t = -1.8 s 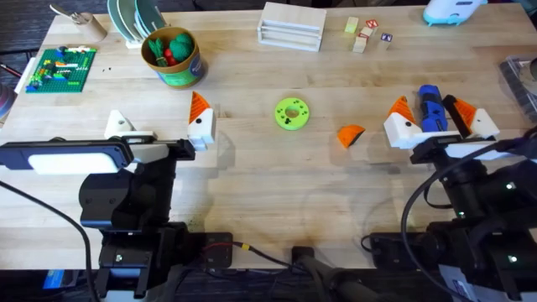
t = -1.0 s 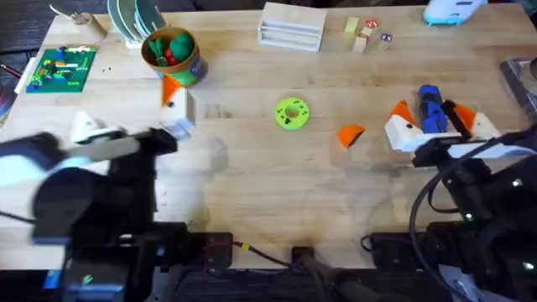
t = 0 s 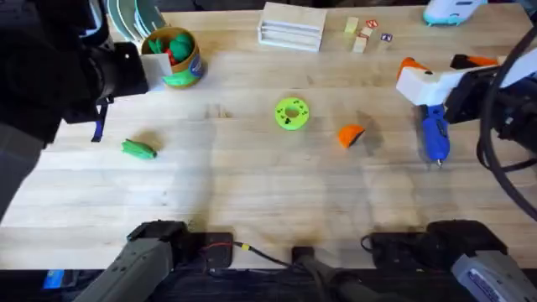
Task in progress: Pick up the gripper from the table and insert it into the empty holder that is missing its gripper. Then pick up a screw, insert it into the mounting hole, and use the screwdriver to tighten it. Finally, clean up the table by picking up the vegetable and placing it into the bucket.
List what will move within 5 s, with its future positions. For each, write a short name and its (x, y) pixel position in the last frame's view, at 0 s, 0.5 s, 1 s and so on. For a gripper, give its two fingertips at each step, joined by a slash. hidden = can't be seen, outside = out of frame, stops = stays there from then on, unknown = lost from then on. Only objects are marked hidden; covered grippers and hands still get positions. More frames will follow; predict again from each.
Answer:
left gripper: (105, 74)/(166, 70) (92, 146)/(142, 102) (111, 136)/(145, 119) (113, 71)/(138, 63) (117, 63)/(154, 35) (128, 80)/(164, 52) (126, 73)/(189, 56) (125, 67)/(215, 60) (143, 89)/(222, 83) (151, 98)/(226, 94) (158, 105)/(230, 100)

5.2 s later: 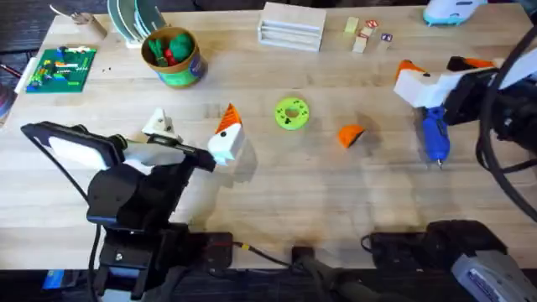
orange gripper finger piece: (350, 135) (350, 135) (350, 135) (350, 135) (350, 135) (350, 135) (350, 135) (351, 124) (315, 105) (270, 121) (246, 130)
left gripper: (160, 107)/(231, 103) (161, 107)/(232, 104) (181, 108)/(248, 118) (217, 115)/(276, 157) (227, 117)/(283, 169) stops
right gripper: (404, 60)/(451, 59) (404, 60)/(451, 59) (402, 61)/(450, 60) (400, 65)/(447, 64) (350, 134)/(387, 112) (348, 142)/(372, 120) (350, 138)/(361, 127) (351, 123)/(359, 119) (313, 99)/(318, 104) (273, 113)/(278, 120) (252, 120)/(258, 128)

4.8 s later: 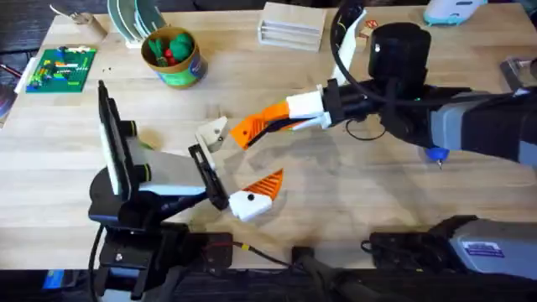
orange gripper finger piece: (250, 130) (241, 130) (232, 129) (221, 128) (214, 127) (214, 127) (225, 130) (232, 133) stops
left gripper: (227, 117)/(283, 169) (227, 117)/(283, 169) (224, 116)/(281, 165) (215, 113)/(276, 155) (208, 110)/(272, 147) (208, 110)/(272, 147) (224, 115)/(279, 159) (257, 127)/(283, 169) stops
right gripper: (256, 121)/(261, 128) (247, 119)/(253, 128) (236, 119)/(242, 127) (222, 119)/(227, 127) (213, 119)/(218, 126) (212, 118)/(217, 127) (219, 116)/(229, 130) (228, 104)/(243, 121) (268, 99)/(278, 106) (278, 118)/(285, 112) (279, 123)/(286, 115)

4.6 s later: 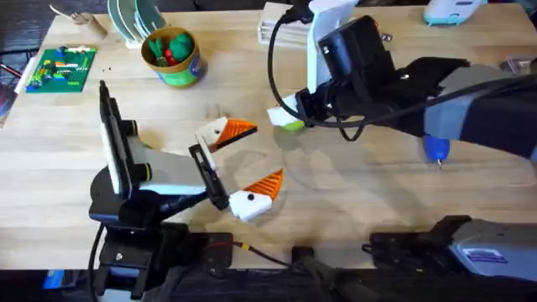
right gripper: (278, 122)/(284, 114) (280, 124)/(286, 115) (282, 125)/(287, 116) (284, 125)/(289, 117) (284, 124)/(289, 117) (285, 124)/(290, 117) (287, 124)/(291, 118) (289, 123)/(292, 119) (287, 110)/(290, 106) (273, 96)/(275, 93) (247, 110)/(250, 106)

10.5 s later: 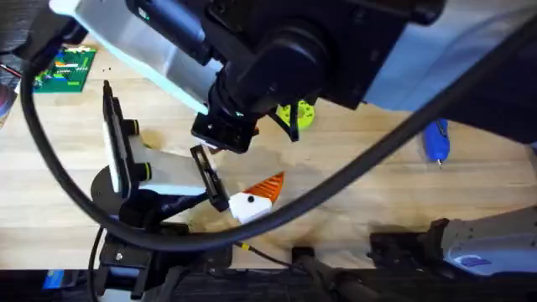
orange gripper finger piece: (233, 135) (233, 135) (233, 135) (233, 135) (233, 135) (233, 135) (233, 135) (233, 135) (239, 145) (244, 152) (245, 154)
small black screw: hidden hidden hidden hidden hidden hidden (217, 128) (217, 128) (223, 138) (228, 151) (229, 154)
left gripper: (259, 129)/(284, 171) (259, 129)/(284, 171) (259, 129)/(284, 171) (259, 129)/(284, 171) (259, 129)/(284, 171) (259, 129)/(284, 171) (259, 129)/(284, 171) (259, 129)/(284, 171) (265, 139)/(277, 159) (269, 147)/(272, 151) (270, 148)/(271, 149)
right gripper: (214, 132)/(217, 128) (213, 130)/(217, 126) (213, 129)/(217, 126) (214, 130)/(217, 126) (213, 132)/(219, 123) (206, 144)/(228, 109) (222, 109)/(251, 67) (270, 39)/(299, 3) (303, 18)/(331, 1) outside (421, 87)/(477, 103)

